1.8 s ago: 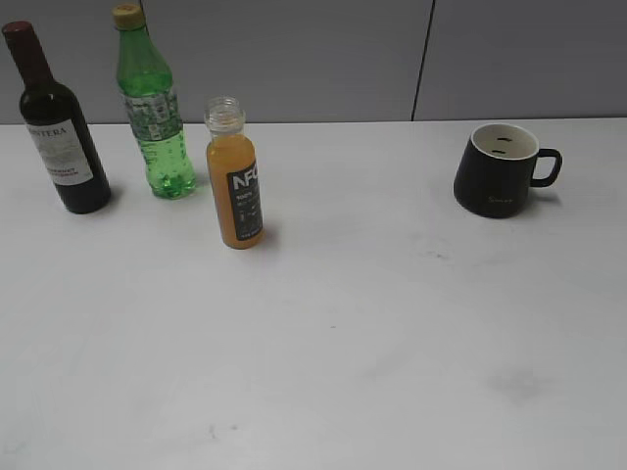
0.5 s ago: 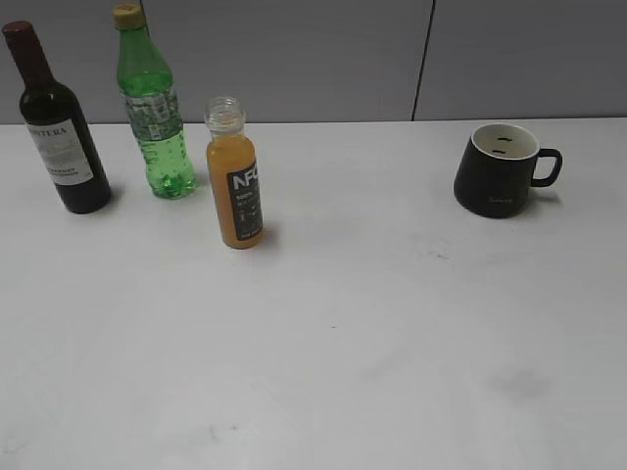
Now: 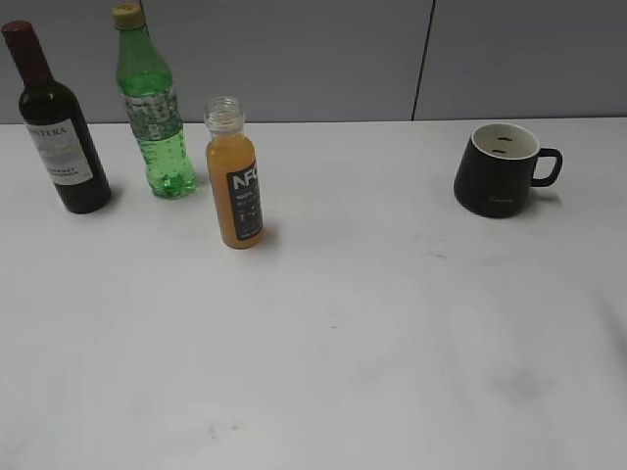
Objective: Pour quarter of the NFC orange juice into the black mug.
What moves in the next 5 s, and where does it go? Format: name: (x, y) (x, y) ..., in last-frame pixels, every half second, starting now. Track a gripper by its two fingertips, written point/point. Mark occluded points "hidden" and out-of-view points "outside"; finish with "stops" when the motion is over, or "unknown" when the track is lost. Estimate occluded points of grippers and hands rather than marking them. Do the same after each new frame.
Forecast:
black mug: (503, 170) (503, 170) (503, 170) (503, 170) (503, 170) (503, 170) (503, 170) (504, 170) (506, 171) (505, 167) (431, 193)
robot's right gripper: outside (605, 151)/outside (598, 209)/outside (595, 195)/outside (582, 185)/outside (572, 170)/(623, 171) (564, 157)/(613, 157) (559, 151)/(604, 150) (569, 152)/(572, 152) (571, 149)/(573, 149) (498, 149)/(501, 148)

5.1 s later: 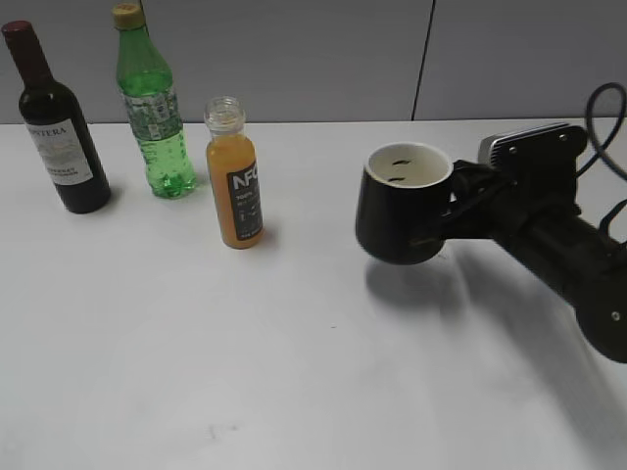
black mug: (407, 203) (337, 259) (310, 284) (314, 294) (313, 299) stops
robot's right gripper: (462, 164)/(465, 164) (371, 215)/(374, 214) (361, 230)/(364, 229) (364, 249)/(374, 245) (356, 267)/(398, 250) (386, 290)/(435, 268) (423, 221)/(483, 196) (412, 309)/(463, 272) (489, 365)/(543, 323) (616, 369)/outside outside

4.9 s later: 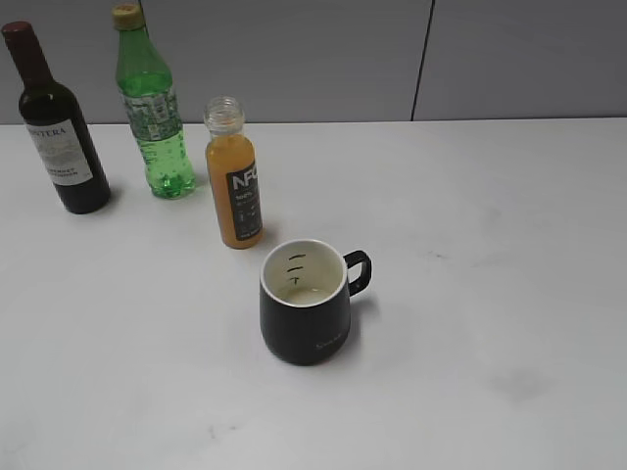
robot's left gripper: outside outside outside outside outside outside outside outside outside outside (52, 137)/(110, 156)

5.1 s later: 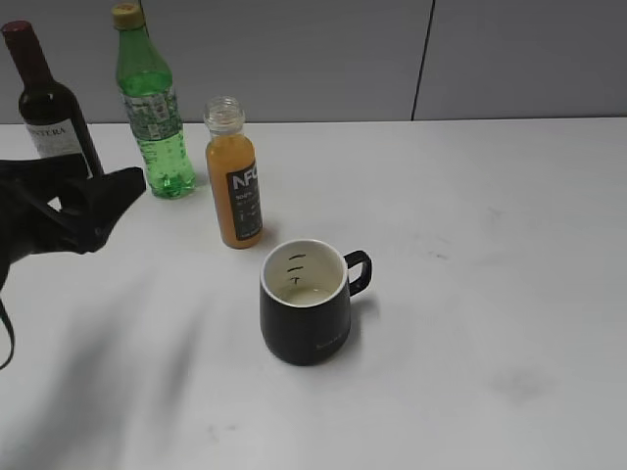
NFC orange juice bottle: (234, 176) (234, 176) (234, 176) (234, 176) (234, 174) (234, 172) (236, 167) (235, 165) (230, 139) (226, 146) (226, 165)
robot's left gripper: (85, 156)/(137, 178) (161, 170)/(202, 200) (180, 170)/(222, 202) (219, 177)/(256, 208) (235, 172)/(270, 201) (250, 176)/(284, 204) (257, 180)/(281, 200) (258, 180)/(282, 199) (254, 149)/(279, 171) (247, 168)/(269, 197) (237, 159)/(257, 194)

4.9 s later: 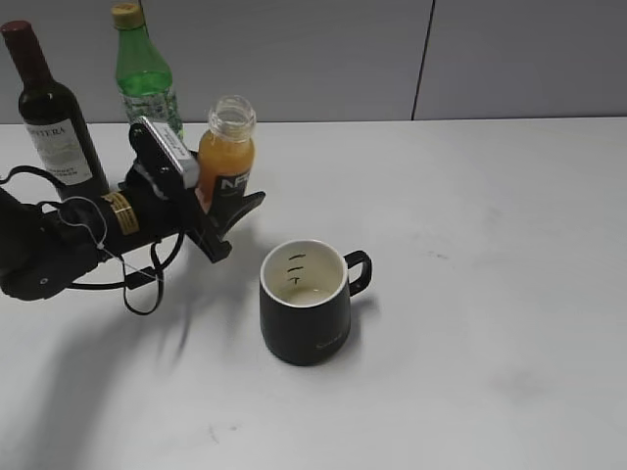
NFC orange juice bottle: (224, 164) (234, 176) (242, 186) (244, 186) (246, 188) (247, 193) (248, 197) stops
robot's left gripper: (240, 161)/(261, 194) (245, 163)/(261, 201) (252, 163)/(264, 203) (251, 148)/(261, 188) (249, 144)/(258, 183) stops

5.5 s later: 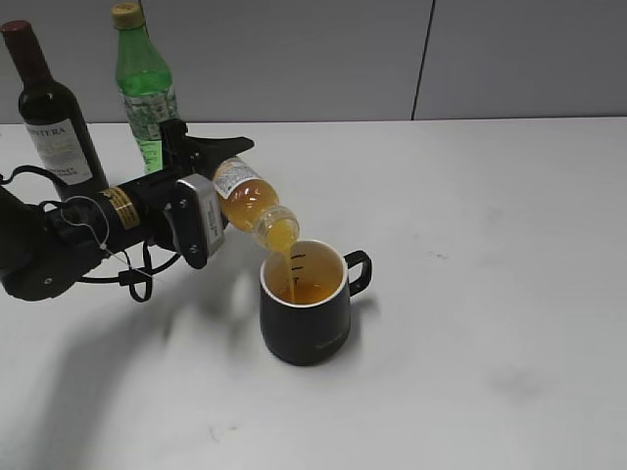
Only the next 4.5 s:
NFC orange juice bottle: (249, 200) (249, 200) (249, 201) (249, 202) (249, 203) (249, 203) (248, 198) (245, 190) (225, 157) (216, 151)
robot's left gripper: (252, 144)/(254, 181) (252, 144)/(254, 180) (252, 144)/(254, 180) (253, 144)/(254, 180) (253, 144)/(254, 180) (253, 144)/(254, 179) (253, 144)/(254, 179) (250, 142)/(257, 181) (242, 144)/(264, 180) (241, 165)/(267, 187)

